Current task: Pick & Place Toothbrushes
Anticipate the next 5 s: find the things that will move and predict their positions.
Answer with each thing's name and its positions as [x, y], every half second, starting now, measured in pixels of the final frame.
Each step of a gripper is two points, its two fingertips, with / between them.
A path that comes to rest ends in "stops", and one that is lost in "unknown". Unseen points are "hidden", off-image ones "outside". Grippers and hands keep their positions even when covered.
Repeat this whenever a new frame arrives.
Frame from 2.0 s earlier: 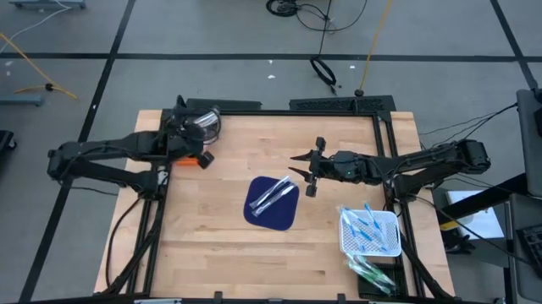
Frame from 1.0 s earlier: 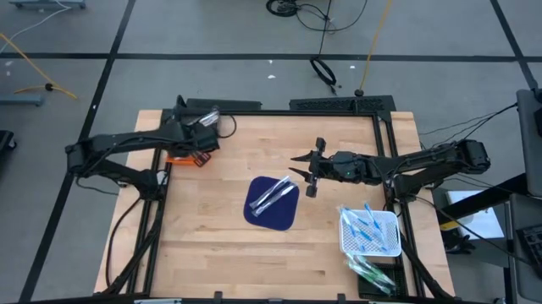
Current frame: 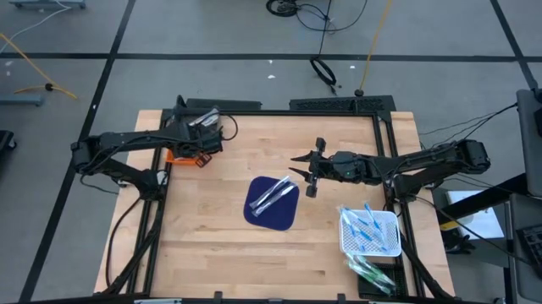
wrapped pale toothbrush: [269, 193] [269, 193] [269, 193] [269, 193] [269, 192] [273, 182] [272, 175] [271, 168] [266, 165] [265, 165] [261, 163]
wrapped pale toothbrush: [274, 199] [274, 199] [274, 199] [274, 199] [274, 199] [271, 193] [271, 188] [272, 183] stops
robot's left gripper: [185, 140]/[190, 145] [196, 139]/[201, 145] [232, 147]/[236, 154] [238, 156]/[241, 163] [242, 166]/[245, 173] [244, 166]/[247, 174] [248, 165]/[251, 173] [258, 165]/[260, 174] [263, 161]/[265, 170] [265, 164]/[266, 169] [265, 164]/[265, 165]
robot's right gripper: [289, 167]/[291, 160] [291, 178]/[291, 171] [289, 195]/[288, 188] [287, 197]/[286, 191] [287, 194]/[286, 188] [288, 192]/[287, 190] [291, 180]/[291, 179] [295, 170]/[295, 169] [288, 168]/[288, 168] [286, 168]/[286, 167] [287, 165]/[288, 161]

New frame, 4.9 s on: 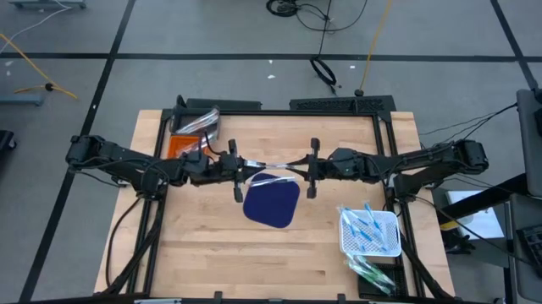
wrapped pale toothbrush: [266, 165] [242, 156] [218, 148] [198, 142] [196, 144] [195, 146] [195, 147] [195, 147] hidden hidden hidden
robot's left gripper: [266, 166]/[266, 167] [242, 146]/[242, 146] [199, 136]/[199, 136] [189, 143]/[189, 143] [186, 144]/[186, 144] [185, 144]/[187, 145] [185, 140]/[190, 145] [190, 137]/[196, 146] [229, 143]/[233, 152] [235, 152]/[238, 161] [238, 156]/[241, 165]
robot's right gripper: [286, 168]/[287, 165] [290, 165]/[291, 159] [290, 166]/[292, 160] [291, 167]/[293, 161] [291, 166]/[293, 161] [291, 166]/[293, 161] [291, 166]/[293, 161] [292, 171]/[293, 165] [288, 175]/[289, 170] [290, 181]/[291, 176] [291, 180]/[291, 176]

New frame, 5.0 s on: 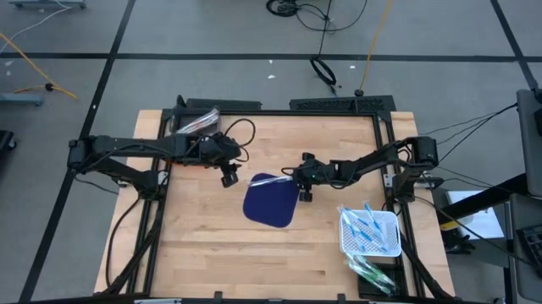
wrapped pale toothbrush: [272, 181] [273, 177] [276, 157] [275, 144] [272, 141] [270, 143] [269, 144] [267, 148] [265, 151] [266, 152] hidden
robot's left gripper: [238, 156]/[241, 165] [239, 156]/[242, 165] [239, 156]/[242, 165] [250, 150]/[253, 160] [266, 143]/[269, 153] [270, 143]/[272, 155] [270, 145]/[272, 157] [270, 144]/[272, 156] [271, 150]/[271, 151] [269, 151]/[269, 152] [241, 142]/[241, 143]
robot's right gripper: [291, 180]/[291, 176] [292, 178]/[292, 177] [296, 161]/[296, 161] [300, 147]/[300, 147] [294, 151]/[294, 151] [293, 157]/[293, 157] [292, 157]/[292, 157] [291, 161]/[291, 161] [289, 163]/[289, 163] [290, 163]/[291, 160] [290, 165]/[292, 157]

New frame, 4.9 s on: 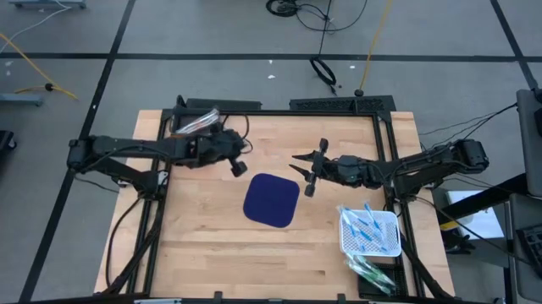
robot's left gripper: [248, 144]/[248, 144] [224, 139]/[224, 139] [201, 138]/[201, 138] [189, 134]/[189, 135] [186, 141]/[187, 142] [184, 139]/[188, 145] [187, 134]/[195, 144] [215, 149]/[222, 159] [223, 170]/[226, 182] stops
robot's right gripper: [290, 165]/[292, 157] [290, 165]/[292, 158] [290, 165]/[292, 158] [290, 165]/[292, 158] [290, 165]/[292, 158] [290, 165]/[292, 159] [291, 166]/[293, 159] [298, 167]/[300, 162] [321, 167]/[323, 163] [324, 173]/[325, 169] [326, 172]/[327, 168]

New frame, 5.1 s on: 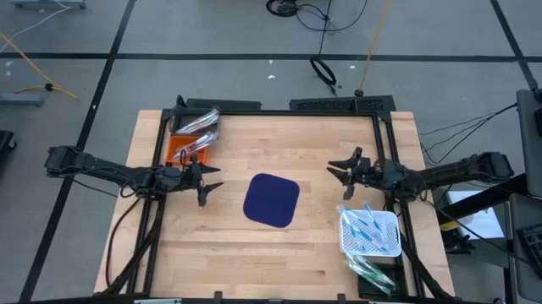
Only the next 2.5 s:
robot's right gripper: [327, 171]/[328, 166] [342, 164]/[343, 159] [338, 171]/[339, 166] stops

